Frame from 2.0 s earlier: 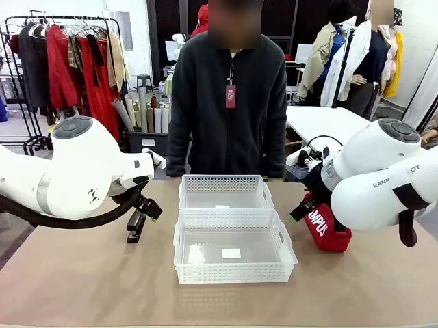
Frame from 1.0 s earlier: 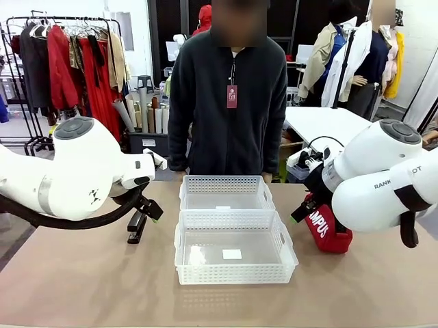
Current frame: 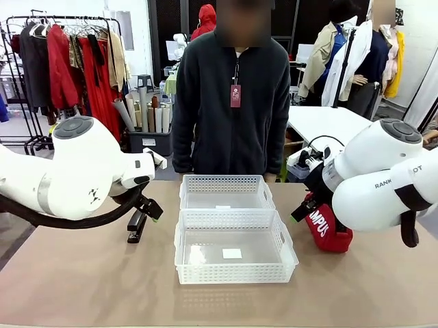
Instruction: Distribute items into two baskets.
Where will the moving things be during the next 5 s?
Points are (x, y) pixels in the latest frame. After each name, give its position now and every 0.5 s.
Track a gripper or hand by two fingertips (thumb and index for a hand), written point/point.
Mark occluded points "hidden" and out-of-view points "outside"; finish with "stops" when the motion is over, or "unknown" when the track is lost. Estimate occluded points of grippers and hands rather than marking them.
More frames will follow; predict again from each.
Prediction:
robot's left gripper: (156, 219)/(134, 205) (156, 219)/(134, 205) (155, 218)/(132, 205) (158, 206)/(134, 194) (158, 209)/(135, 197) (158, 209)/(135, 197) (170, 195)/(145, 190) (175, 159)/(151, 169) (176, 160)/(152, 170) (188, 138)/(168, 161) (185, 86)/(174, 120)
robot's right gripper: (313, 203)/(294, 217) (313, 203)/(294, 217) (326, 196)/(306, 212) (322, 200)/(299, 217) (324, 199)/(302, 216) (320, 198)/(296, 212) (305, 184)/(280, 188) (310, 172)/(289, 165) (309, 173)/(287, 166) (298, 162)/(280, 145) (298, 119)/(292, 86)

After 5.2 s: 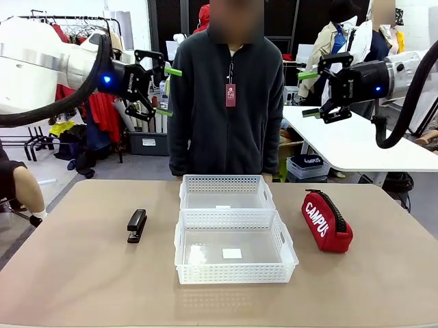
hand on the right: (263, 181)/(266, 188) (264, 181)/(267, 188) (263, 181)/(266, 188) (266, 172)/(271, 179) (277, 157)/(291, 167) (285, 156)/(308, 171) (287, 156)/(308, 172) (287, 154)/(308, 169) (290, 154)/(309, 171) stops
robot's left gripper: (180, 74)/(172, 110) (162, 56)/(159, 96) (152, 55)/(150, 95) stops
robot's right gripper: (304, 112)/(301, 76) (317, 103)/(318, 66) (323, 96)/(327, 57) (324, 93)/(330, 54) (324, 93)/(329, 54) (324, 93)/(329, 54) (324, 93)/(329, 54) (324, 93)/(329, 54) (322, 104)/(319, 69) (337, 122)/(315, 99) (358, 137)/(328, 125)

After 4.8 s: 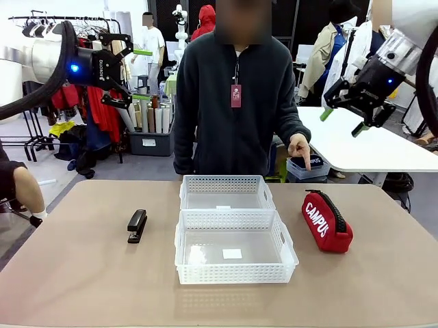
red CAMPUS pencil case: (327, 222) (327, 222) (327, 222) (327, 222) (327, 222) (327, 222) (327, 222) (327, 222) (327, 222) (330, 217) (338, 198)
hand on the right: (291, 154)/(309, 170) (292, 156)/(309, 174) (292, 156)/(309, 174) (292, 157)/(309, 174) (292, 158)/(309, 175) (292, 158)/(308, 175) (290, 158)/(307, 175) (289, 158)/(305, 175) (288, 157)/(305, 174) (285, 156)/(287, 163) (270, 179)/(275, 185)
robot's right gripper: (353, 134)/(324, 119) (357, 138)/(327, 125) (362, 157)/(331, 149) (359, 175)/(329, 172) (353, 184)/(324, 181) (354, 184)/(324, 181) (352, 204)/(323, 201) (348, 212)/(320, 209) (339, 213)/(323, 212) (336, 208)/(332, 207) (344, 187)/(341, 186)

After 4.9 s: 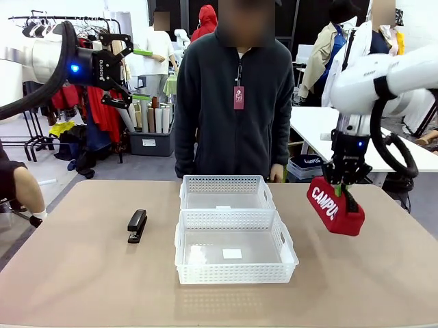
red CAMPUS pencil case: (336, 206) (346, 166) (353, 126) (352, 115) (351, 114) (351, 114) (351, 114) (351, 114) (338, 107) (293, 99) (264, 122)
hand on the right: (271, 179)/(276, 184) (266, 181)/(269, 187) (264, 181)/(266, 187) (264, 180)/(267, 187) (266, 156)/(273, 158) (253, 159)/(263, 170) (243, 176)/(254, 199) (245, 178)/(255, 203) (244, 178)/(254, 201) (247, 177)/(255, 200) (248, 177)/(256, 200)
robot's right gripper: (342, 194)/(339, 193) (353, 152)/(349, 152) (362, 110)/(358, 110) (360, 102)/(355, 102) (359, 101)/(355, 101) (359, 101)/(355, 101) (359, 101)/(355, 101) (359, 101)/(355, 101) (347, 94)/(343, 94) (306, 88)/(304, 89) (277, 109)/(276, 111)

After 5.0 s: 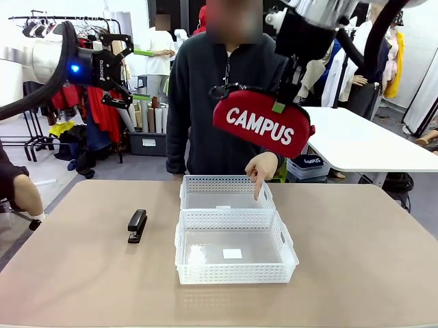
red CAMPUS pencil case: (264, 122) (246, 159) (248, 168) (250, 168) (249, 169) (249, 169) (249, 169) (249, 169) (249, 169) (249, 169) (247, 191)
hand on the left: (185, 181)/(181, 189) (187, 176)/(181, 182) (206, 125)/(183, 116) (218, 128)/(191, 115) (216, 129)/(190, 119) (218, 130)/(193, 123) (217, 135)/(197, 132) (209, 162)/(209, 174) (207, 187)/(211, 215) (207, 185)/(210, 213) (208, 183)/(210, 210)
robot's right gripper: (277, 109)/(276, 111) (259, 142)/(259, 145) (258, 152)/(259, 155) (260, 152)/(261, 156) (259, 153)/(261, 157) (259, 153)/(261, 157) (259, 153)/(261, 157) (259, 153)/(261, 157) (259, 153)/(261, 157) (259, 153)/(261, 157) (256, 168)/(258, 172)

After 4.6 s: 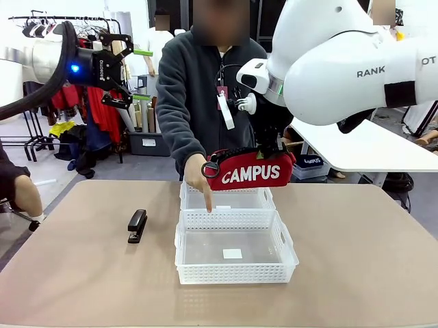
red CAMPUS pencil case: (249, 169) (246, 197) (243, 225) (241, 241) (241, 247) stops
hand on the left: (207, 184)/(209, 213) (209, 182)/(210, 209) (210, 180)/(211, 205) (216, 180)/(214, 206) (214, 179)/(212, 205) (204, 177)/(201, 195) (194, 175)/(189, 186) (193, 176)/(189, 184) (192, 177)/(189, 185) stops
robot's right gripper: (259, 153)/(261, 157) (255, 176)/(256, 179) (250, 209)/(251, 212) (248, 225)/(249, 228) (248, 231)/(249, 234) (246, 226)/(249, 239) (244, 213)/(247, 237) (247, 191)/(248, 215) (256, 176)/(258, 197) (258, 175)/(259, 196) (263, 170)/(264, 187)

